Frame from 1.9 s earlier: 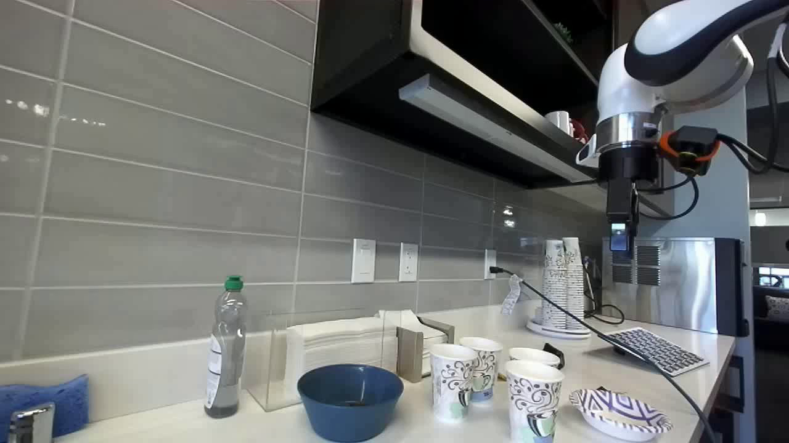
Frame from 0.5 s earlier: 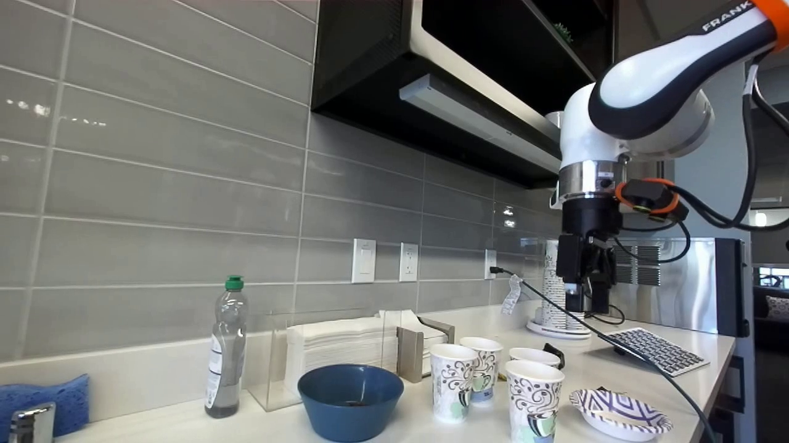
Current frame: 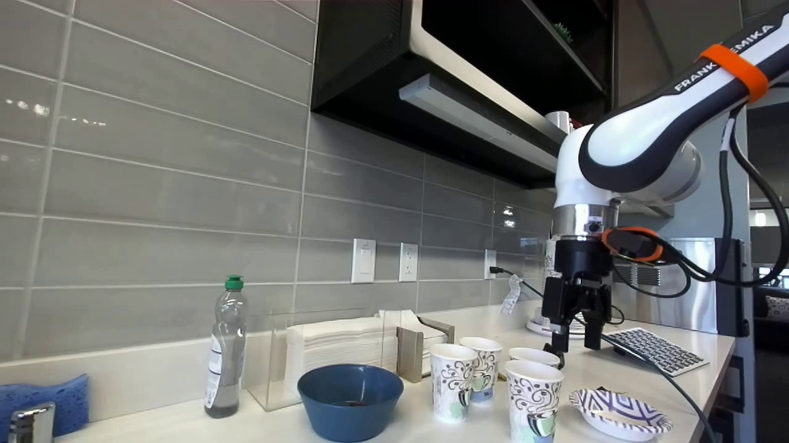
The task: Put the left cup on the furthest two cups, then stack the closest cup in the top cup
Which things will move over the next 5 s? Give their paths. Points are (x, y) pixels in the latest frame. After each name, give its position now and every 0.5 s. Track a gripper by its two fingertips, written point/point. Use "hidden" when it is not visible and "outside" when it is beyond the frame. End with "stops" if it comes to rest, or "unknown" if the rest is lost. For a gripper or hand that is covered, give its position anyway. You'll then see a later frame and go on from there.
patterned paper cup: (534, 407) (534, 407) (534, 407) (536, 406) (537, 385) (534, 344) (515, 302) (495, 302) (486, 306) (479, 310) (476, 314)
gripper: (592, 349)/(562, 351) (584, 365)/(549, 367) (570, 377)/(544, 377) (558, 380)/(553, 380) (556, 363)/(554, 363) (553, 316)/(551, 316) (532, 271)/(531, 271) (507, 283)/(506, 283) (498, 287)/(497, 287) (493, 288)/(492, 288) (490, 294)/(489, 293)

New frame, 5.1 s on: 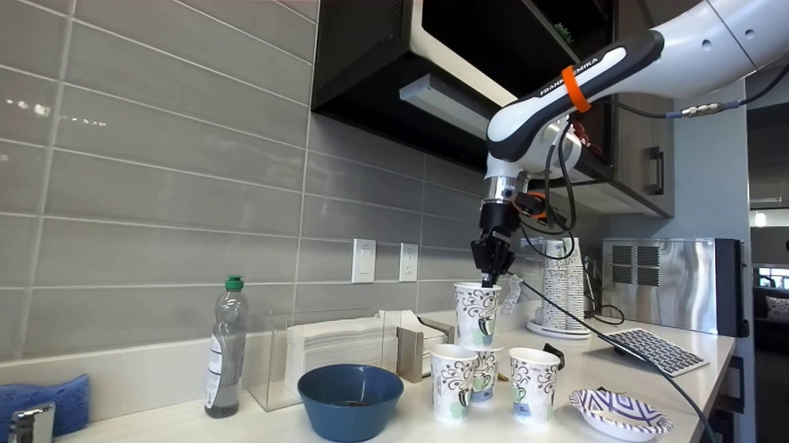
patterned paper cup: (533, 385) (533, 385) (533, 385) (533, 385) (533, 385) (533, 385) (533, 385) (533, 385) (534, 385) (537, 383) (539, 351)
gripper: (490, 295)/(489, 295) (488, 293)/(487, 293) (485, 296)/(485, 296) (488, 298)/(479, 296) (507, 285)/(485, 281) (548, 310)/(517, 304) (563, 326)/(529, 322) (589, 351)/(550, 349) (582, 370)/(550, 368) (568, 369)/(557, 368) (559, 353)/(558, 352)

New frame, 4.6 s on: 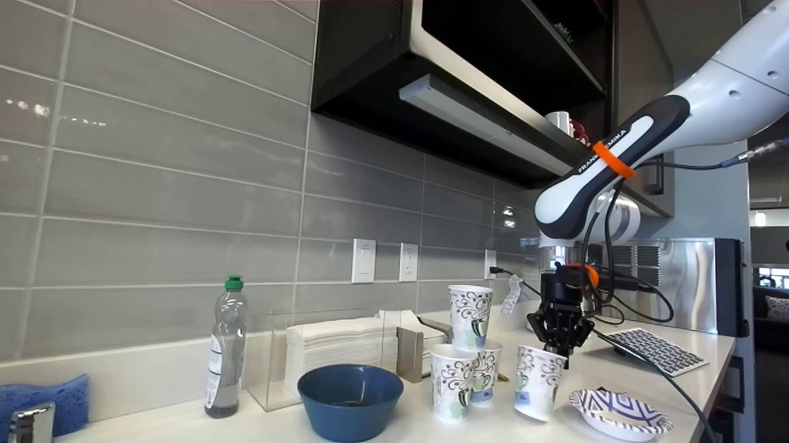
patterned paper cup: (538, 383) (539, 343) (541, 303) (542, 266) (536, 256) (518, 238) (501, 235) (485, 243) (479, 249) (478, 252) (478, 255)
gripper: (565, 368)/(559, 368) (559, 345)/(557, 345) (567, 285)/(566, 285) (563, 249)/(561, 249) (556, 240)/(555, 240) (537, 220)/(536, 220) (519, 219)/(518, 219) (501, 229)/(500, 229) (497, 234)/(496, 233) (496, 238)/(495, 238) (496, 240)/(495, 240)

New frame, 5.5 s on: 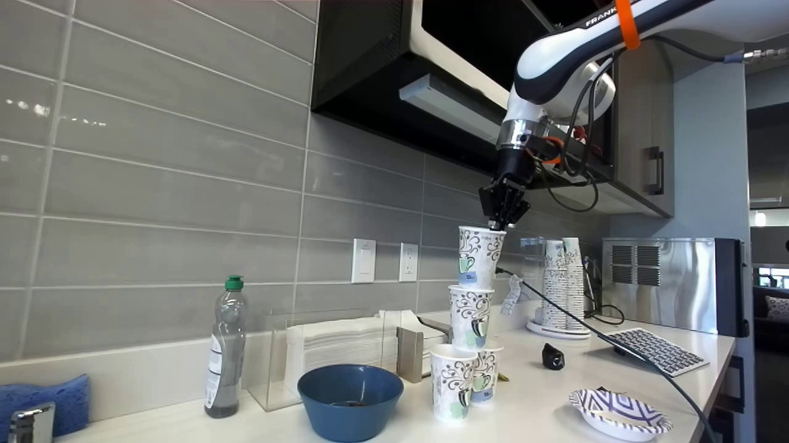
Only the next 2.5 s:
patterned paper cup: (480, 258) (471, 310) stops
gripper: (496, 243)/(495, 242) (503, 242)/(487, 238) (509, 236)/(481, 228) (509, 234)/(481, 226) (508, 228)/(481, 219) (507, 208)/(486, 200)

